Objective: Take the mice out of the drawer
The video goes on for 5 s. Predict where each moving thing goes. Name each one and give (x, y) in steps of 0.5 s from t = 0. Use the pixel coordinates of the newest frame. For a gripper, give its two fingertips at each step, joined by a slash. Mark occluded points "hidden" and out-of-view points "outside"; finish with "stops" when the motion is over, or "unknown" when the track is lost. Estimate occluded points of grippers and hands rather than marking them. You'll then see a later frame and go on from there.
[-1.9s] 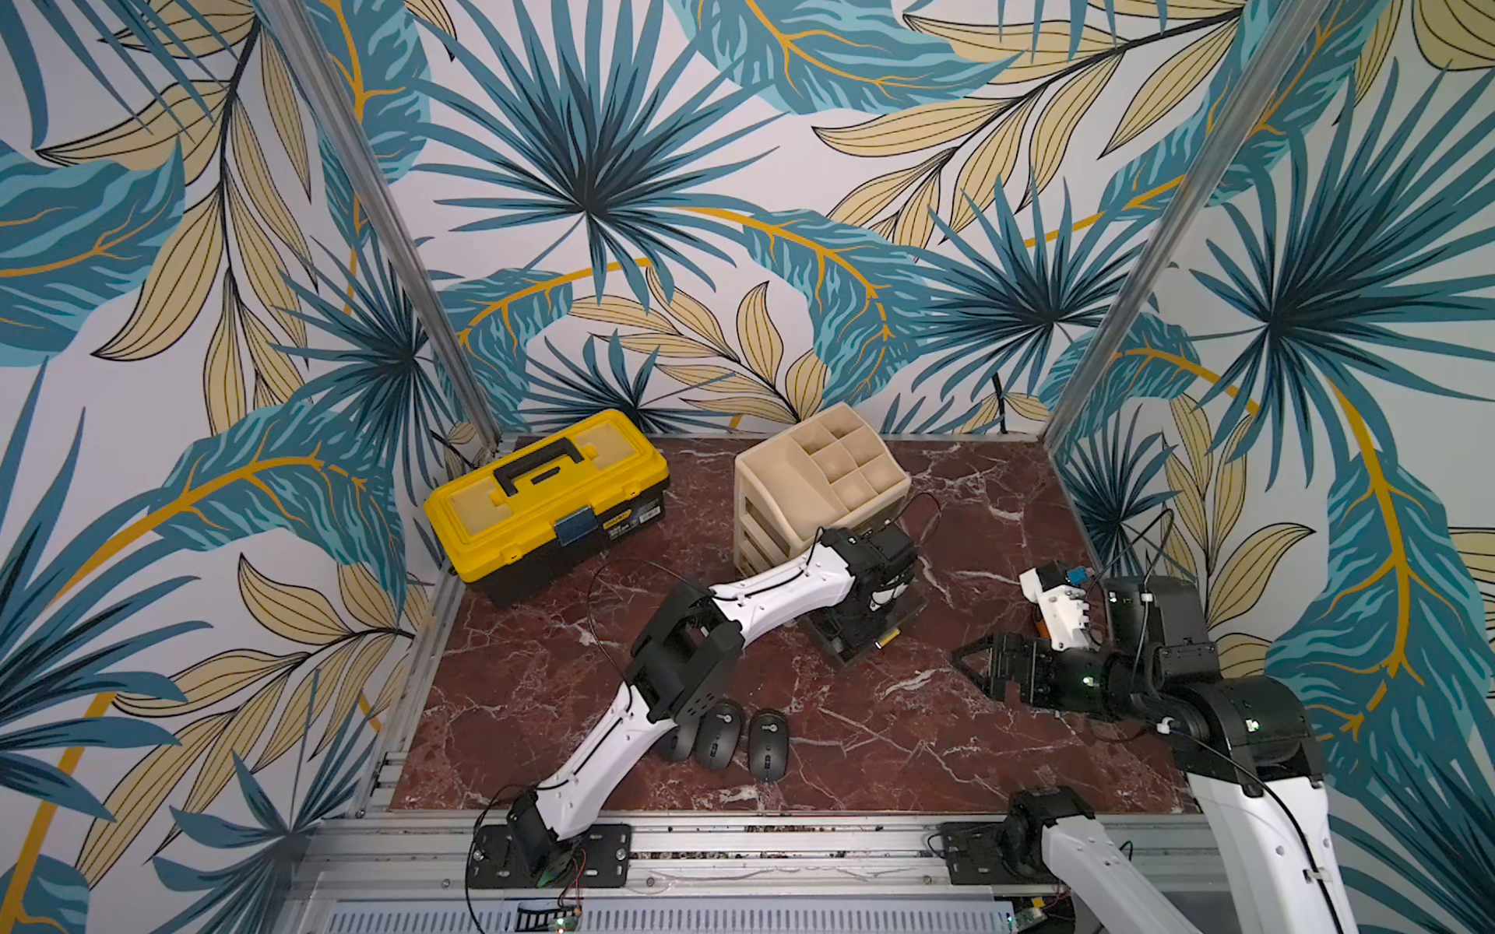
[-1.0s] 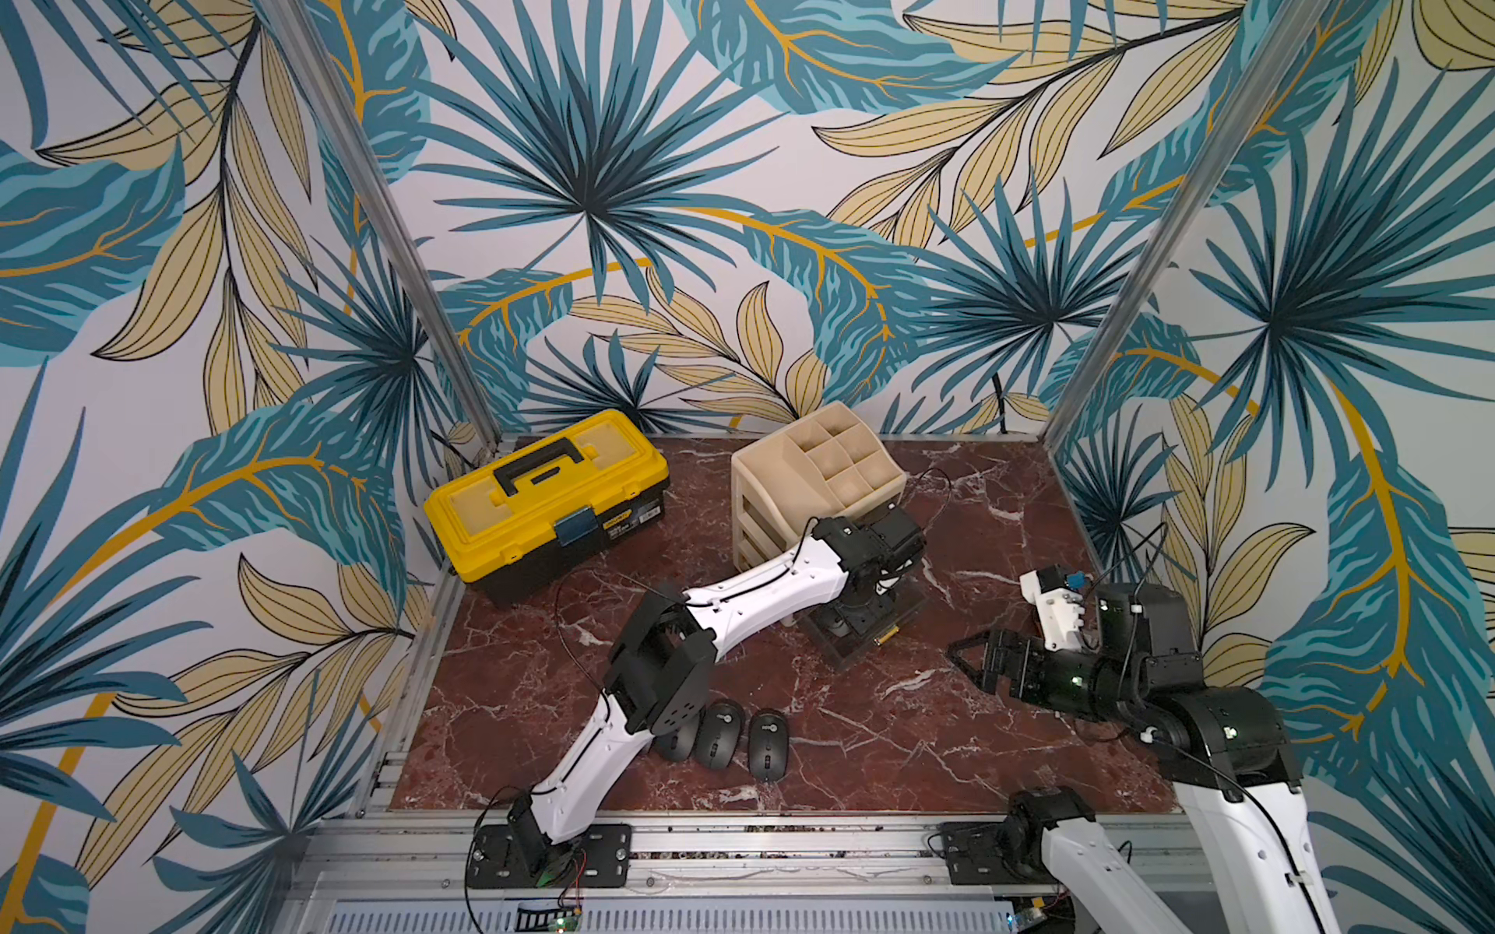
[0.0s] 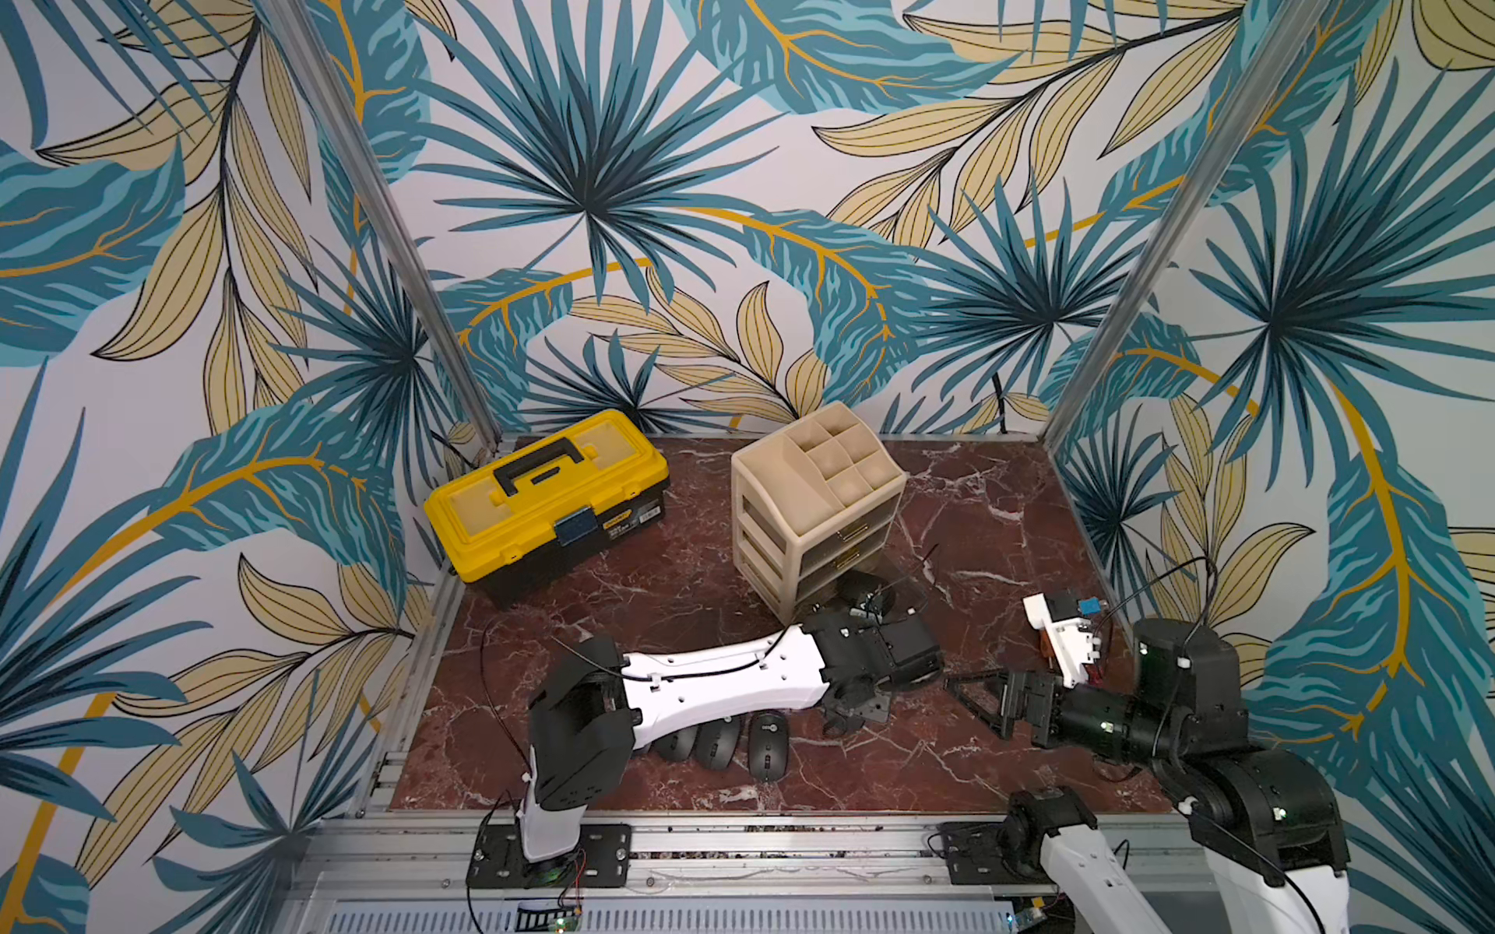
black computer mouse: (839, 710) (819, 741) stops
robot's left gripper: (829, 681)/(870, 693) (802, 724)/(842, 730) (794, 738)/(834, 742) (789, 739)/(837, 744) (811, 710)/(860, 720) (838, 617)/(867, 631) (878, 590)/(879, 591) (876, 583)/(877, 583) (885, 569)/(886, 570) (903, 579)/(904, 580) (889, 565)/(890, 566)

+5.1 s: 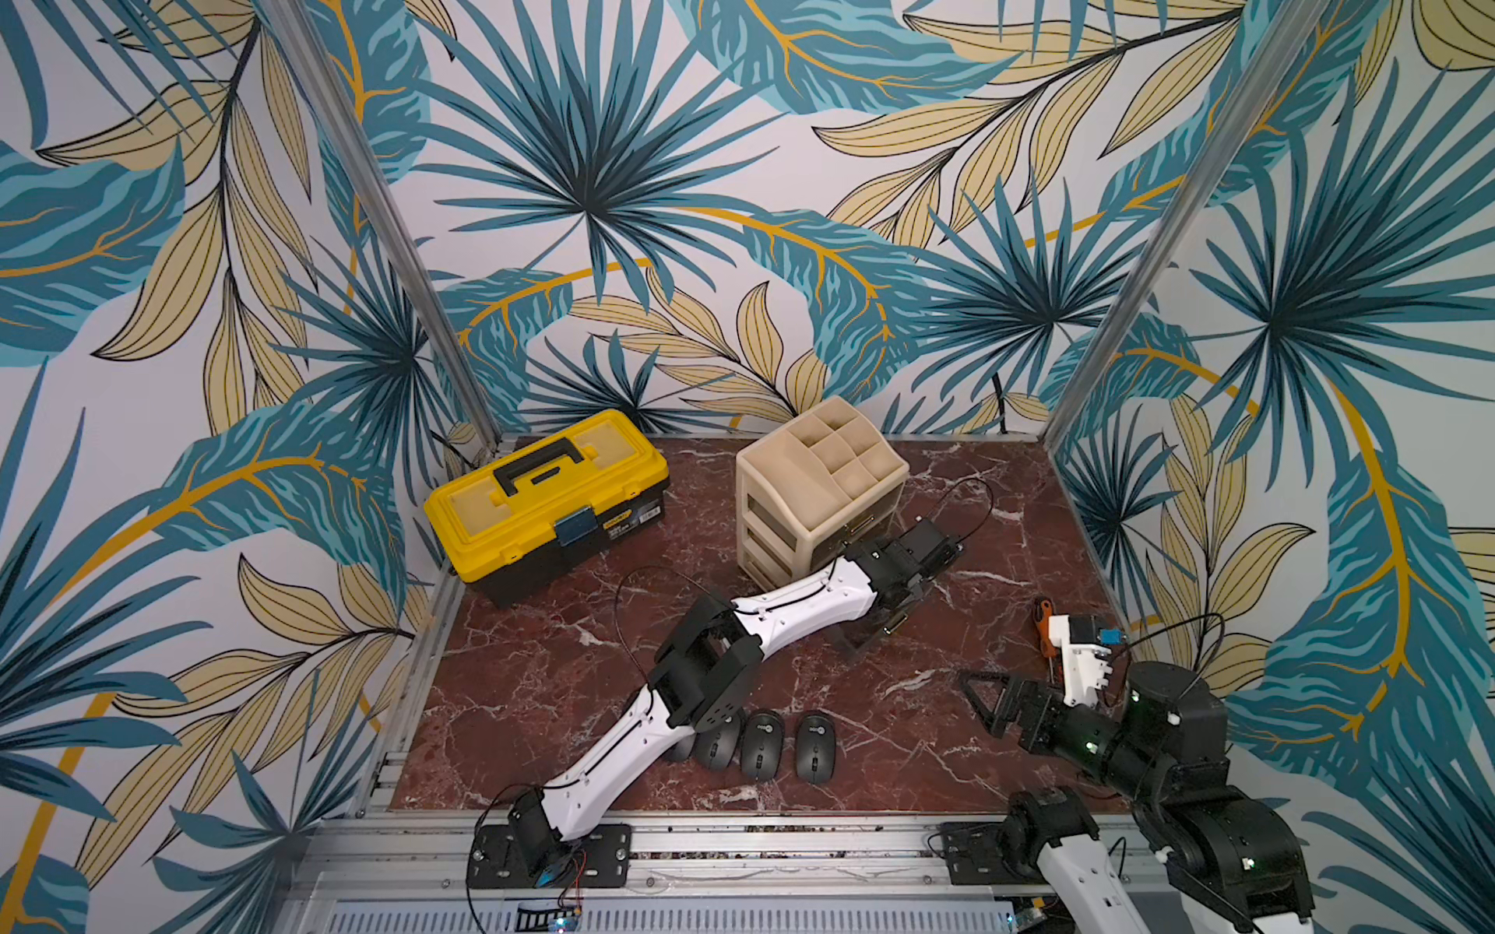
robot's left gripper: (889, 563)/(889, 563) (886, 555)/(887, 556) (895, 572)/(895, 573) (913, 546)/(914, 547) (851, 493)/(875, 506) (734, 441)/(788, 458) (742, 455)/(791, 472) (747, 454)/(794, 470) stops
robot's right gripper: (959, 674)/(1005, 685) (959, 675)/(1005, 685) (957, 673)/(1003, 685) (975, 628)/(1005, 645) (964, 594)/(968, 597) (913, 572)/(913, 572) (876, 552)/(876, 553) (866, 559)/(866, 560) (865, 555)/(865, 556) (866, 565)/(866, 566) (867, 580)/(868, 580)

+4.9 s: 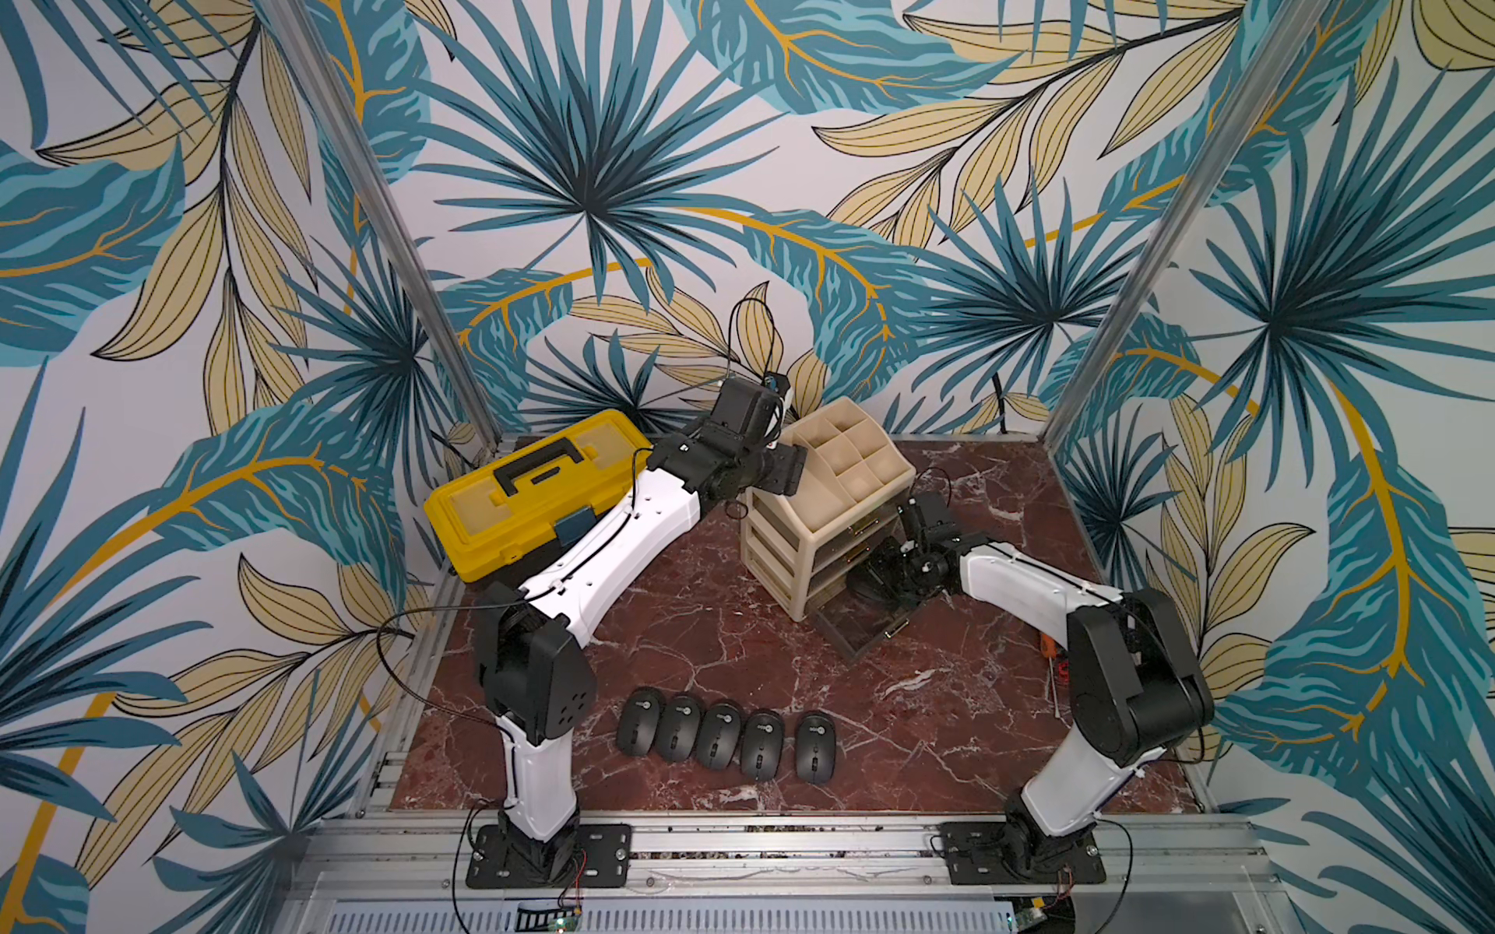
robot's left gripper: (757, 450)/(802, 464) (758, 450)/(802, 465) (759, 451)/(803, 465) (761, 452)/(805, 466) (762, 453)/(805, 466) (762, 453)/(805, 466) (762, 453)/(805, 466) (761, 452)/(807, 471) (825, 446)/(875, 483) (890, 540)/(923, 570) (889, 566)/(914, 589)
robot's right gripper: (866, 581)/(866, 581) (871, 563)/(872, 564) (873, 565)/(873, 566) (862, 585)/(862, 586) (871, 590)/(872, 590) (873, 590)/(873, 591) (877, 597)/(878, 598) (890, 578)/(895, 581) (933, 631)/(940, 635) (948, 658)/(957, 663) (967, 666)/(976, 671)

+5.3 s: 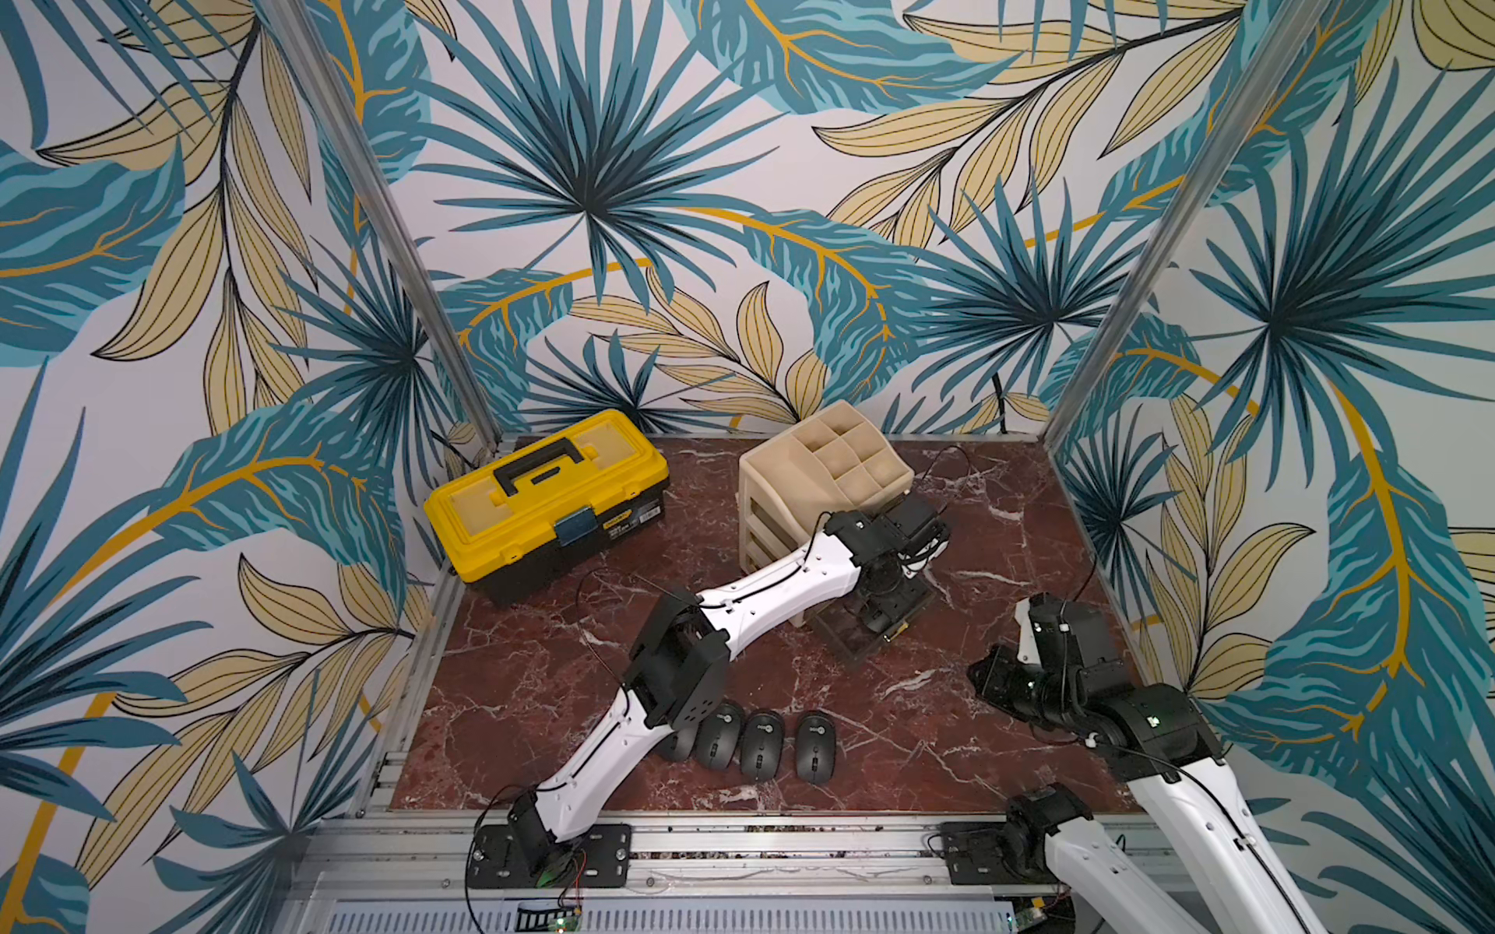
black computer mouse: (888, 609) (888, 609) (888, 609) (888, 609) (888, 609) (888, 607) (888, 602) (888, 596) (889, 578) (887, 564) (880, 611)
robot's left gripper: (884, 582)/(908, 605) (877, 593)/(899, 617) (877, 591)/(901, 617) (877, 589)/(902, 618) (876, 586)/(904, 619) (877, 587)/(902, 615) (878, 586)/(901, 612) (882, 577)/(905, 603) (884, 561)/(909, 586) (885, 541)/(916, 563) (871, 601)/(905, 618)
robot's right gripper: (969, 671)/(979, 676) (969, 672)/(979, 676) (952, 660)/(986, 675) (954, 652)/(998, 668) (958, 651)/(1003, 667) (959, 651)/(1004, 667) (960, 651)/(1005, 667) (959, 653)/(1005, 669) (959, 654)/(1005, 670) (960, 667)/(1005, 679) (963, 696)/(1006, 701)

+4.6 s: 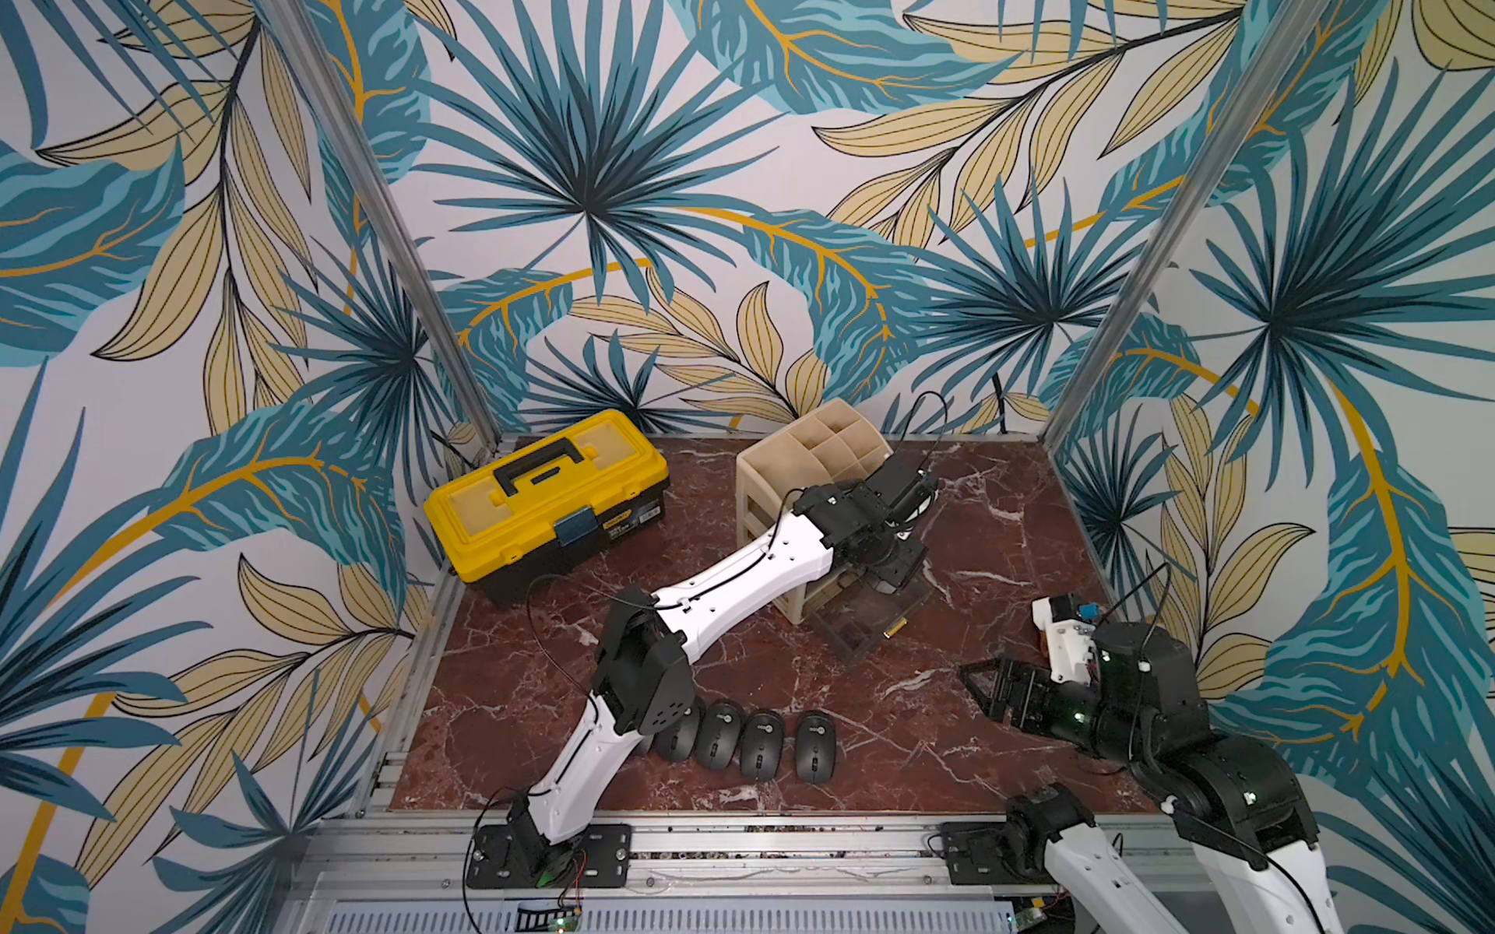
black computer mouse: (885, 563) (878, 623) (883, 696) (870, 739) stops
translucent drawer with gold handle: (869, 607) (869, 607) (869, 607) (869, 607) (869, 607) (869, 607) (869, 607) (869, 607) (869, 607) (858, 597) (845, 585)
robot's left gripper: (883, 547)/(915, 568) (869, 608)/(905, 624) (868, 673)/(907, 684) (848, 718)/(887, 725) (848, 724)/(888, 730) (846, 733)/(888, 739) (843, 722)/(903, 736) (850, 626)/(921, 651) (744, 486)/(813, 496) (713, 429)/(771, 433) (755, 436)/(802, 443)
robot's right gripper: (961, 671)/(1005, 682) (965, 703)/(1009, 707) (972, 731)/(1016, 729) (974, 741)/(1017, 736) (967, 741)/(1010, 741) (961, 734)/(1004, 738) (962, 702)/(1006, 713) (947, 656)/(984, 678) (935, 647)/(936, 647) (911, 638)/(911, 638) (892, 620)/(893, 621)

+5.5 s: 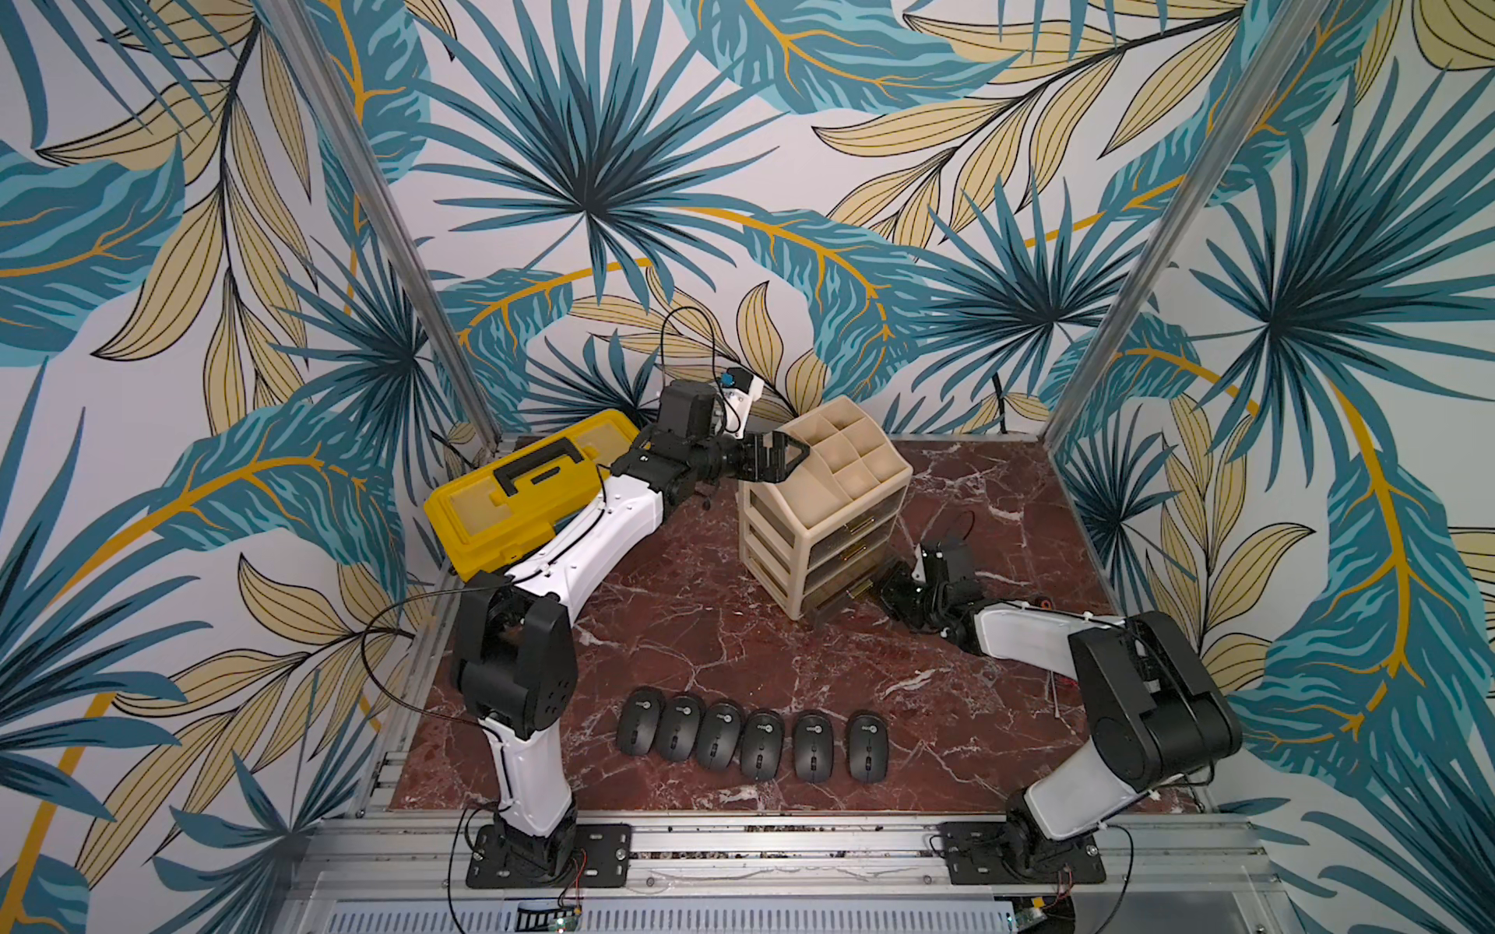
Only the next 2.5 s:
robot's left gripper: (763, 445)/(807, 450) (766, 448)/(809, 454) (753, 436)/(801, 443) (661, 410)/(725, 420) (566, 543)/(629, 537) (542, 571)/(602, 565)
robot's right gripper: (868, 588)/(869, 589) (846, 575)/(846, 576) (856, 563)/(861, 567) (900, 549)/(954, 568) (958, 564)/(1021, 574) (947, 562)/(1005, 570)

